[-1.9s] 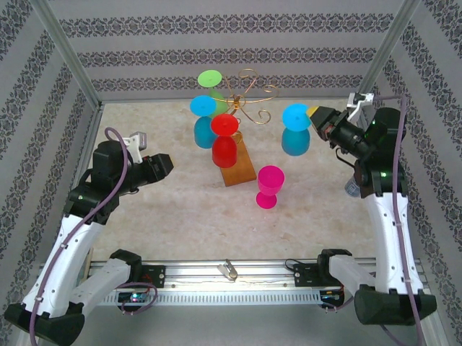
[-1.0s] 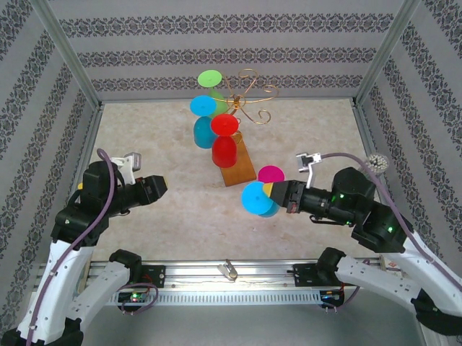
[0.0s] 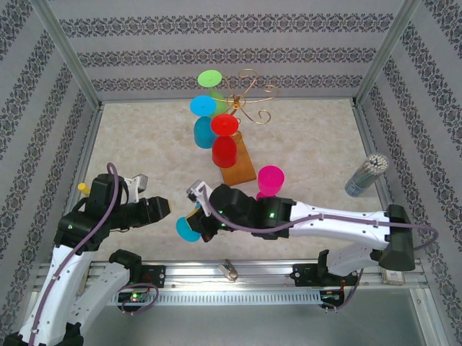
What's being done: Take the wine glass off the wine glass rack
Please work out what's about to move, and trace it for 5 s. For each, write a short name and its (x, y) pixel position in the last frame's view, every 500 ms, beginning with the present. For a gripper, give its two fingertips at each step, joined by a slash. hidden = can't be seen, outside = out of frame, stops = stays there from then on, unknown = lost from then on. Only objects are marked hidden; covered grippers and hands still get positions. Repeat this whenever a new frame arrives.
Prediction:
blue plastic wine glass: (196, 219) (199, 209) (208, 200) (209, 198) (210, 195) (212, 196) (213, 196) (212, 192) (207, 191) stops
robot's left gripper: (160, 211)/(171, 208) (164, 225)/(175, 220) (171, 233)/(181, 226) (178, 228)/(185, 220) (183, 223)/(187, 217) (186, 219)/(186, 218) (186, 215)/(186, 215) (185, 208)/(185, 207) (182, 203)/(182, 203) stops
robot's right gripper: (187, 220)/(188, 219) (182, 231)/(182, 231) (187, 226)/(187, 226) (186, 226)/(186, 226) (186, 224)/(186, 224) (185, 227)/(186, 226) (178, 231)/(183, 222) (184, 217)/(190, 209) (207, 190)/(213, 183) (225, 177)/(236, 169) (212, 186)/(223, 178)

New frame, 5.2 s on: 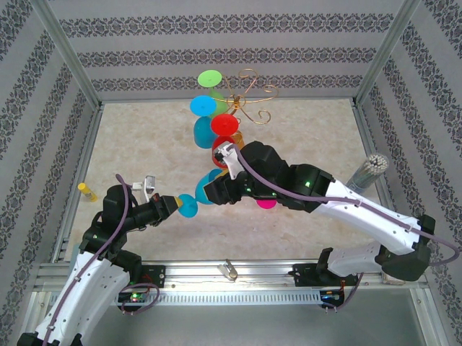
blue plastic wine glass: (206, 192) (204, 191) (203, 191) (204, 190) (216, 187) (229, 199) (237, 204) (240, 203) (242, 202) stops
robot's left gripper: (182, 202)/(182, 202) (181, 203)/(181, 203) (180, 202)/(180, 202) (180, 200)/(180, 200) (173, 202)/(178, 198) (162, 197)/(169, 193) (161, 196)/(170, 193) (162, 196)/(170, 193) (163, 196)/(171, 192) (163, 195)/(171, 192) (163, 180)/(172, 177)
robot's right gripper: (205, 188)/(216, 180) (205, 187)/(205, 187) (204, 188)/(204, 188) (208, 188)/(208, 188) (219, 187)/(219, 187) (224, 204)/(224, 204) (230, 203)/(230, 203) (233, 199)/(233, 199) (233, 202)/(233, 202) (231, 203)/(237, 199) (235, 178)/(244, 175)

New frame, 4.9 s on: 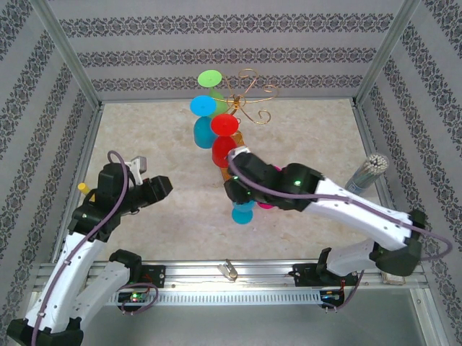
red plastic wine glass: (224, 142) (224, 142) (224, 142) (224, 142) (223, 141) (224, 142) (223, 141) (229, 137) (233, 134) (230, 132) (230, 128)
robot's left gripper: (163, 187)/(172, 183) (171, 148)/(179, 145) (176, 136)/(184, 132) (175, 132)/(183, 127) (173, 131)/(180, 126) stops
robot's right gripper: (230, 186)/(239, 182) (262, 146)/(272, 146) (242, 125)/(251, 129) (236, 127)/(244, 131) (231, 127)/(239, 131) (231, 124)/(237, 128) (233, 124)/(235, 126) (233, 125)/(234, 126) (234, 121)/(235, 122) (233, 116)/(233, 116) (237, 111)/(237, 111)

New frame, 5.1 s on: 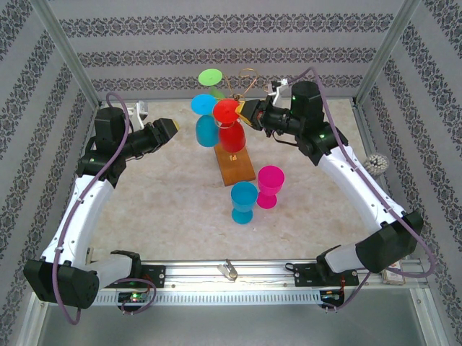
red plastic wine glass: (230, 128) (229, 131) (225, 133) (223, 132) (222, 130) (222, 128) (227, 125) (232, 124) (237, 128) (242, 133) (236, 150)
robot's left gripper: (172, 132)/(178, 126) (172, 132)/(179, 126) (172, 132)/(179, 127) (172, 133)/(179, 128) (172, 132)/(178, 126) (172, 132)/(178, 126) (170, 131)/(177, 126) (170, 131)/(177, 126) (170, 132)/(176, 126) (167, 133)/(174, 128) (160, 153)/(167, 148)
robot's right gripper: (237, 110)/(237, 110) (236, 114)/(236, 114) (232, 117)/(232, 117) (229, 117)/(230, 118) (227, 114)/(228, 114) (228, 112)/(228, 113) (233, 108)/(233, 108) (239, 106)/(239, 106) (245, 110)/(245, 110) (251, 118)/(251, 118) (247, 136)/(247, 136)

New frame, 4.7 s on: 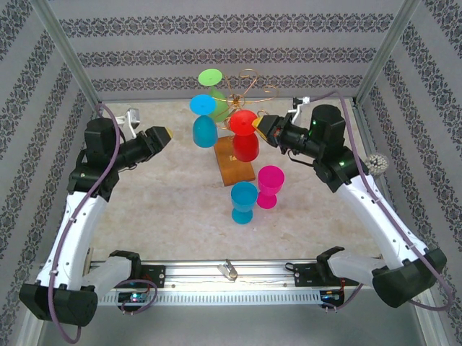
red plastic wine glass: (245, 137) (230, 159) (209, 172) (205, 175) (200, 178) (196, 180) (199, 175) (199, 173) (198, 171) stops
robot's left gripper: (165, 139)/(172, 134) (155, 163)/(162, 158) (150, 183)/(158, 177) (151, 196)/(159, 190) (154, 199)/(162, 193) (160, 200)/(168, 194) (167, 207)/(175, 199) (171, 203)/(177, 195) (174, 198)/(179, 191) (176, 195)/(179, 191) (178, 191)/(178, 191)
robot's right gripper: (253, 123)/(253, 124) (236, 149)/(236, 149) (214, 166)/(214, 166) (196, 189)/(196, 189) (189, 203)/(190, 203) (186, 205)/(186, 205) (187, 204)/(187, 204) (186, 203)/(186, 203) (185, 202)/(185, 201) stops

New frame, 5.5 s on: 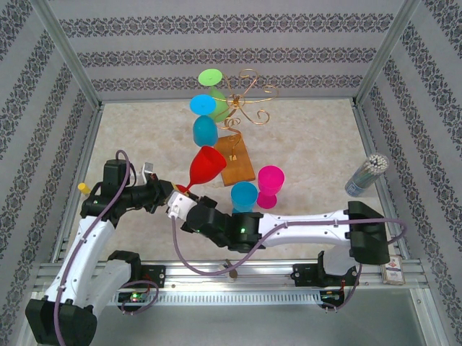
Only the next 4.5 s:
red plastic wine glass: (204, 169) (202, 172) (201, 174) (200, 176) (200, 176) (200, 175) (201, 173) (202, 172) (216, 179) (230, 187)
robot's left gripper: (178, 191)/(178, 191) (178, 194)/(178, 193) (179, 193)/(180, 193) (180, 193)/(180, 193) (180, 193)/(180, 193) (180, 193)/(180, 193) (178, 192)/(179, 191) (177, 192)/(180, 188) (175, 189)/(179, 183) (173, 184)/(177, 178)
robot's right gripper: (179, 203)/(183, 197) (185, 196)/(193, 186) (205, 176)/(220, 165) (202, 173)/(215, 163) (194, 170)/(204, 162) (194, 170)/(197, 167) (196, 168)/(196, 168) (200, 166)/(201, 166) (210, 170)/(210, 170) (228, 181)/(228, 181)

